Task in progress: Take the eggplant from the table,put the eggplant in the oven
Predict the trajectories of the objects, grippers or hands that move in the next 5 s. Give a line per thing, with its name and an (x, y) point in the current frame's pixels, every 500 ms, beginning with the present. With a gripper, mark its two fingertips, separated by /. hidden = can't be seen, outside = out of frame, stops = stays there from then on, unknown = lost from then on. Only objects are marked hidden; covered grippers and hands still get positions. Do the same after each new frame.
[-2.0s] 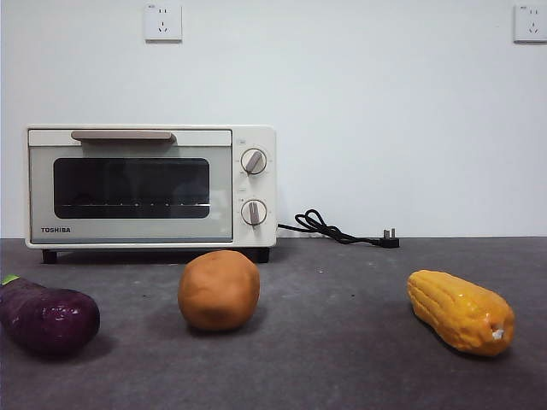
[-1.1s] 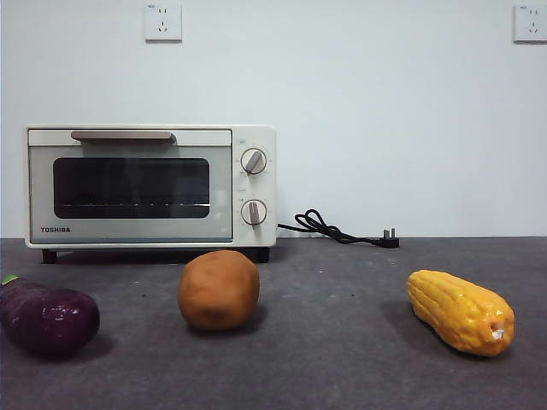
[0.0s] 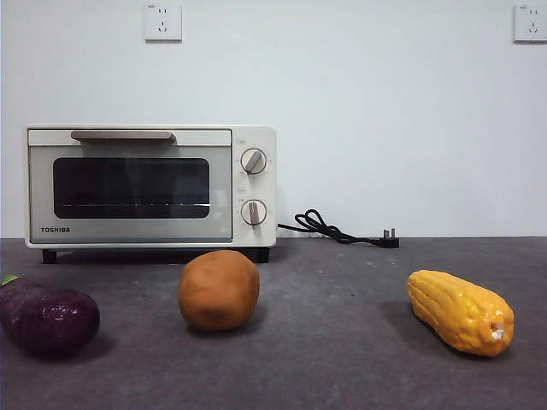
oven door with glass window: (130, 185) (130, 185) (130, 185) (130, 185) (130, 185) (130, 185) (130, 185) (130, 185) (124, 187) (118, 198) (104, 249)
left gripper: outside outside outside outside (90, 45)/(94, 41) (83, 99)/(87, 95) (92, 125)/(95, 120) (99, 130)/(102, 126) (117, 141)/(121, 137) (123, 171)/(128, 166) (120, 179)/(123, 175)

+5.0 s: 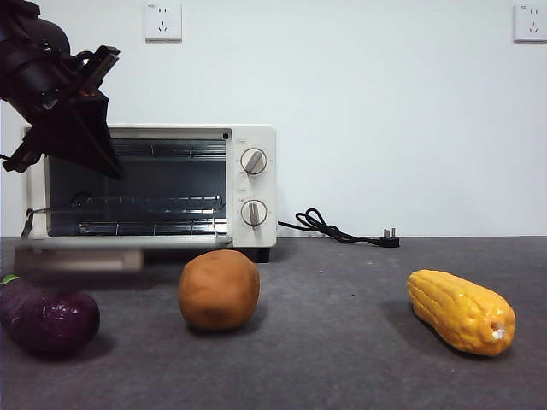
purple eggplant: (48, 317) (48, 317) (48, 317) (48, 317) (48, 317) (48, 317) (48, 317) (48, 317) (45, 320) (49, 281) (73, 163)
left gripper: (120, 179)/(123, 175) (119, 165)/(123, 161) (108, 32)/(111, 27) outside outside outside outside outside outside outside outside
right gripper: outside outside outside outside (90, 0)/(187, 65) (0, 145)/(127, 204) (0, 263)/(118, 267) (0, 298)/(100, 292) (8, 343)/(88, 329) (33, 313)/(83, 305) (59, 176)/(94, 186)

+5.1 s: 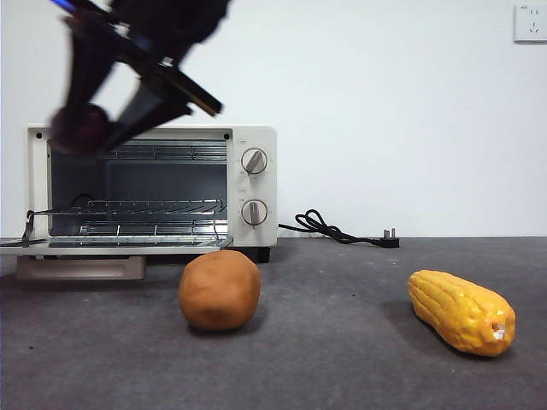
purple eggplant: (80, 130) (119, 176) (151, 186) (180, 181) (178, 193) stops
right gripper: (67, 137)/(97, 153) (95, 176)/(123, 197) (125, 183)/(144, 205) (155, 176)/(176, 194) (153, 163)/(178, 189) (155, 139)/(182, 164) (176, 56)/(210, 79) outside outside outside outside

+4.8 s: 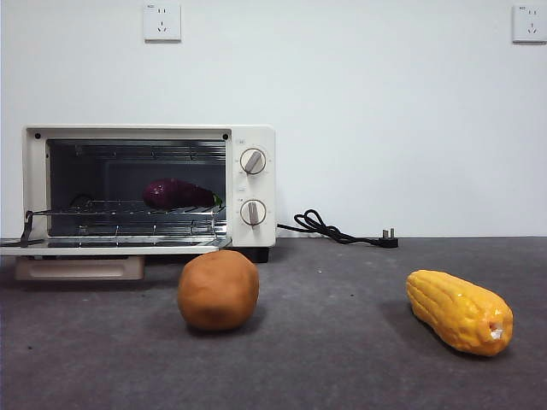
oven door with glass window: (104, 251) (104, 251) (104, 251) (104, 251) (104, 251) (112, 249) (119, 213) (129, 189) (134, 185) stops
left gripper: outside outside outside outside outside (3, 278)/(6, 272) (24, 228)/(27, 223) (44, 186)/(47, 180) (52, 169)/(55, 164) (27, 79)/(31, 74) outside

